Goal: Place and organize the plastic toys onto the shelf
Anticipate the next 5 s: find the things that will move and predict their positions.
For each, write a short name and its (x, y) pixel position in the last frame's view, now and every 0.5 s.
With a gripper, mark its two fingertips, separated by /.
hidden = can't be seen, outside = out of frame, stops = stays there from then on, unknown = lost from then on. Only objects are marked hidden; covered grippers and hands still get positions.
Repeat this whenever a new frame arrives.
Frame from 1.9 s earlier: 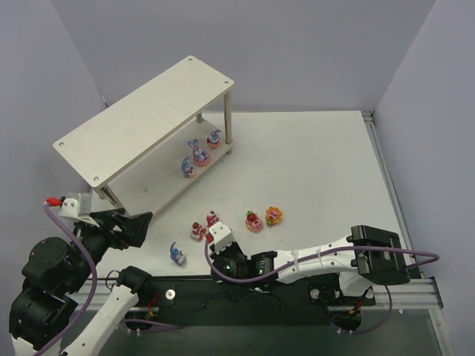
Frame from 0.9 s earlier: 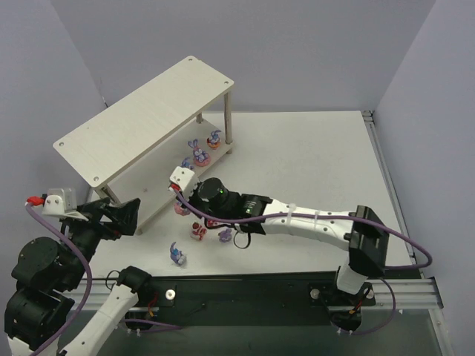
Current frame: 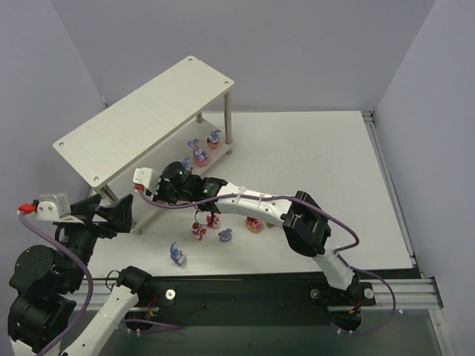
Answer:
purple toy on round pink donut base: (162, 198) (161, 197) hidden hidden hidden hidden hidden hidden hidden (171, 185) (173, 184)
robot's left gripper: (100, 194)/(131, 193) (97, 195)/(128, 193) (96, 195)/(127, 193) (95, 196)/(127, 194) (94, 197)/(126, 194) stops
robot's right gripper: (154, 191)/(154, 190) (154, 191)/(154, 188) (149, 193)/(154, 172) (152, 195)/(168, 178) (154, 191)/(173, 185) (148, 192)/(169, 187) (152, 197)/(170, 193) (156, 191)/(167, 189) (160, 192)/(170, 186) (168, 190)/(175, 184) (169, 189)/(176, 183)

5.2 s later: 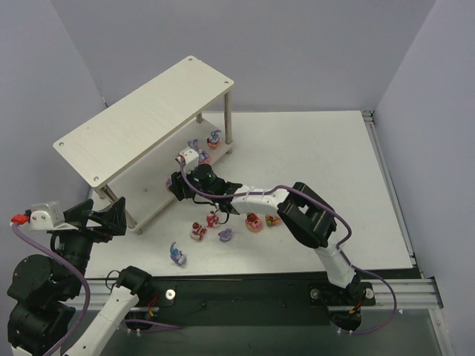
robot's left gripper: (92, 199)/(123, 196) (92, 199)/(123, 196) (92, 200)/(123, 196) (92, 203)/(123, 200) (123, 209)/(151, 207) (138, 213)/(163, 210) (138, 211)/(163, 208) (137, 211)/(162, 208) (137, 211)/(162, 208) (131, 210)/(157, 206) (114, 212)/(138, 205)
robot's right gripper: (170, 187)/(178, 181) (169, 187)/(181, 178) (167, 191)/(185, 179) (169, 196)/(188, 180) (207, 215)/(232, 205) (214, 236)/(238, 228) (215, 237)/(234, 231) (219, 235)/(231, 232) (225, 232)/(233, 230) (209, 211)/(217, 207) (167, 197)/(174, 191)

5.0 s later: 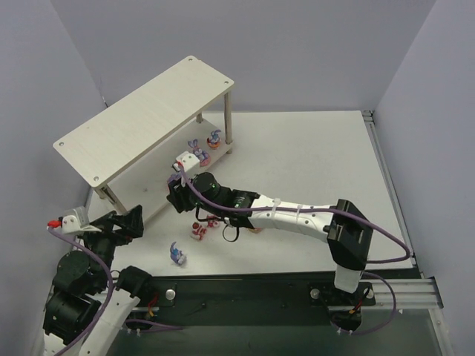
robot's left gripper: (114, 212)/(139, 205) (108, 215)/(133, 206) (104, 217)/(129, 206) stops
robot's right gripper: (169, 196)/(176, 190) (151, 204)/(157, 198) (152, 203)/(158, 196) (153, 198)/(159, 192) (150, 196)/(157, 191) (150, 197)/(158, 190) (147, 200)/(161, 188) (150, 205)/(169, 189) (153, 201)/(169, 188) (174, 184)/(186, 178) (172, 181)/(184, 176)

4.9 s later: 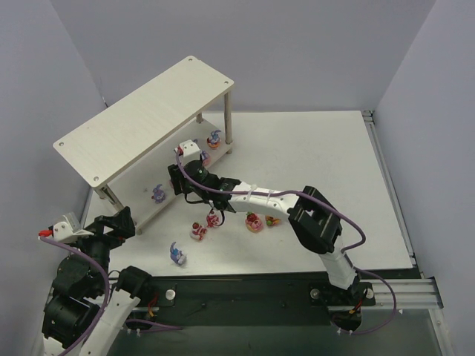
robot's right gripper: (171, 180)/(184, 175) (170, 181)/(182, 176) (172, 180)/(179, 177) (170, 181)/(176, 179) (168, 183)/(175, 180) (170, 189)/(183, 183) (170, 200)/(189, 189) (176, 258)/(186, 237) (175, 271)/(184, 251) (171, 268)/(180, 249) (172, 261)/(177, 251)

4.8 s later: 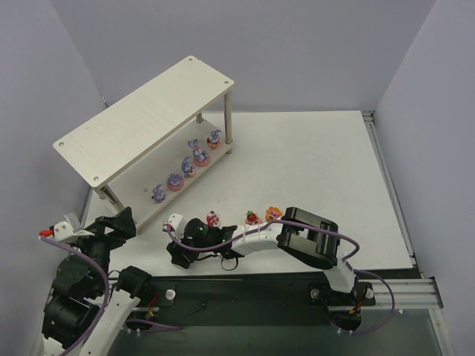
robot's right gripper: (172, 262)/(177, 252) (167, 252)/(173, 244) (137, 223)/(145, 215) (140, 221)/(148, 214) (136, 216)/(144, 209) (135, 214)/(143, 207) (134, 213)/(142, 206) (132, 215)/(145, 205) (133, 216)/(147, 205) (135, 217)/(149, 206) (138, 220)/(152, 208)

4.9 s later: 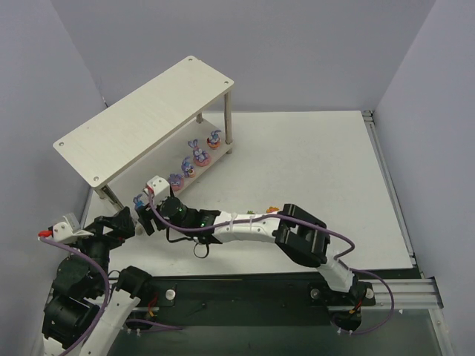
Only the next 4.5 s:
pink and white strawberry cake toy: hidden hidden (198, 231) hidden hidden hidden hidden hidden (142, 150) (128, 155)
robot's left gripper: (101, 218)/(126, 207) (102, 218)/(127, 207) (109, 217)/(134, 208) (109, 216)/(135, 208) (109, 216)/(135, 208) (109, 217)/(134, 208) (107, 217)/(133, 208) (91, 217)/(117, 204) (78, 217)/(105, 203) (38, 229)/(65, 211)
robot's right gripper: (138, 220)/(152, 208) (184, 217)/(201, 208) (201, 238)/(216, 225) (194, 241)/(207, 227) (191, 236)/(203, 223) (190, 234)/(197, 226) (188, 229)/(196, 221) (164, 178)/(175, 170) (149, 148)/(161, 140) (119, 159)/(132, 150)

